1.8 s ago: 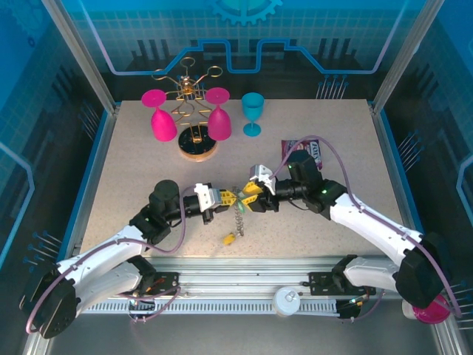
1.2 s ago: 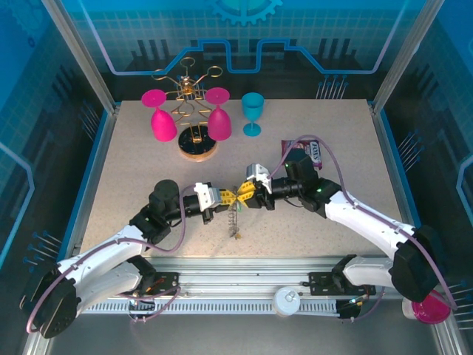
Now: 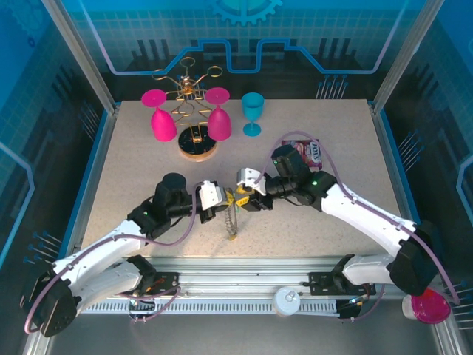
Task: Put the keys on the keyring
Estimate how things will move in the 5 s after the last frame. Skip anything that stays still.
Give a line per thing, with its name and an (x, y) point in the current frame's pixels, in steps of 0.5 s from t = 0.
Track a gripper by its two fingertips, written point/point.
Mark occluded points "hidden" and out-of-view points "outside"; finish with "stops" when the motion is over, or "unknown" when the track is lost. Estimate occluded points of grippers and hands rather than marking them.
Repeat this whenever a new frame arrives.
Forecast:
large metal keyring with keys: (231, 214) (230, 212) (231, 209) (237, 206) (234, 206) (236, 210) (236, 212) (215, 215) (194, 220) (217, 195) (236, 195)
key with green tag: (236, 200) (236, 199) (236, 198) (238, 200) (236, 195) (236, 193) (235, 193) hidden hidden (236, 185) (267, 194)
robot's left gripper: (233, 199)/(233, 199) (234, 198)/(234, 199) (234, 197)/(234, 198) (234, 194)/(234, 194) (234, 194)/(234, 194) (232, 195)/(232, 196) (231, 193)/(233, 197) (204, 173)/(220, 190) (150, 158)/(174, 159) (152, 157)/(176, 156) (155, 160)/(179, 160)
robot's right gripper: (238, 203)/(238, 193) (238, 205)/(238, 196) (236, 205)/(236, 197) (236, 207)/(237, 199) (236, 199)/(236, 198) (240, 194)/(240, 193) (240, 193)/(240, 192) (236, 186)/(236, 185) (197, 196)/(197, 196) (237, 183)/(238, 182) (285, 193)/(291, 184)

